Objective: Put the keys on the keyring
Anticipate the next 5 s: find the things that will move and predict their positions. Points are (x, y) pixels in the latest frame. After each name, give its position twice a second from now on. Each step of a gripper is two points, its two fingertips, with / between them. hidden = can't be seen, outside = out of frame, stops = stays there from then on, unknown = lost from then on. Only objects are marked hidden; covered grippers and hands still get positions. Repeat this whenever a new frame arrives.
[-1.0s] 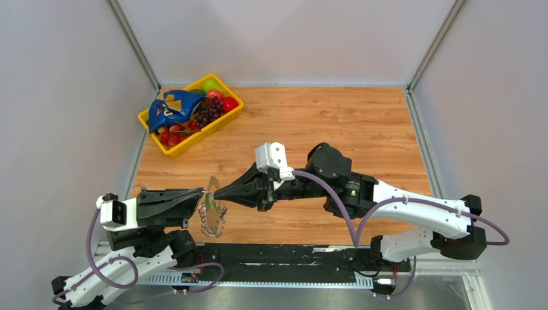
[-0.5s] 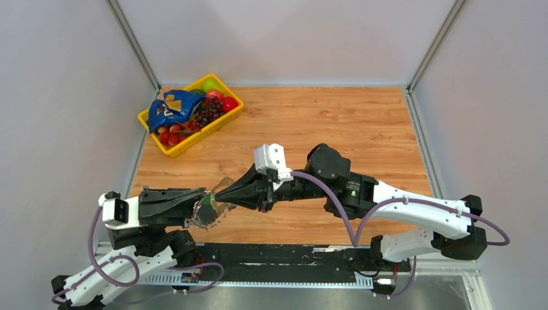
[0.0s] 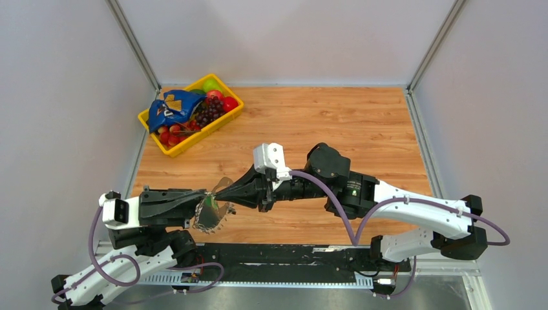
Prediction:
large metal keyring with small loops: (213, 207) (217, 216) (229, 213) (234, 192) (234, 175) (229, 165) (226, 162) (230, 166) (236, 167) (250, 166) (273, 153)
green-headed key: (212, 203) (218, 211) (227, 205) (233, 186) (232, 170) (229, 158) hidden hidden (234, 161) (244, 157) (269, 142)
robot's left gripper: (204, 191)/(204, 191) (207, 201)/(207, 201) (212, 199)/(212, 199) (222, 172)/(222, 172) (223, 150)/(223, 150) (216, 141)/(216, 141) (216, 136)/(216, 136) (215, 142)/(215, 142) (222, 146)/(222, 146) (225, 146)/(228, 148) (218, 147)/(224, 149)
robot's right gripper: (216, 196)/(216, 196) (210, 199)/(210, 199) (225, 199)/(226, 189) (261, 198)/(269, 169) (254, 207)/(263, 182) (242, 203)/(253, 179) (230, 190)/(246, 169) (224, 178)/(241, 160) (231, 170)/(233, 168) (248, 170)/(249, 169) (280, 153)/(281, 152)

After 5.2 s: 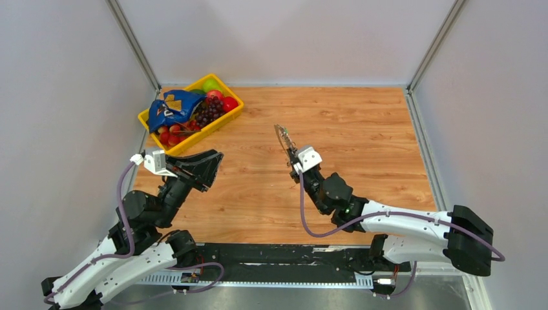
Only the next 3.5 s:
large metal keyring with small loops: (285, 143) (287, 155) (289, 160) (287, 166) stops
robot's left gripper: (215, 149)/(223, 152) (219, 153)/(227, 156) (224, 157)/(232, 160) (219, 158)/(226, 161) (210, 158)/(218, 161) (207, 159)/(220, 163) (220, 151)/(244, 161) (223, 142)/(249, 155)
robot's right gripper: (289, 150)/(290, 149) (296, 157)/(296, 157) (290, 160)/(291, 161) (285, 159)/(291, 161) (291, 156)/(302, 160) (313, 137)/(329, 141) (319, 134)/(341, 136) (311, 124)/(336, 123)

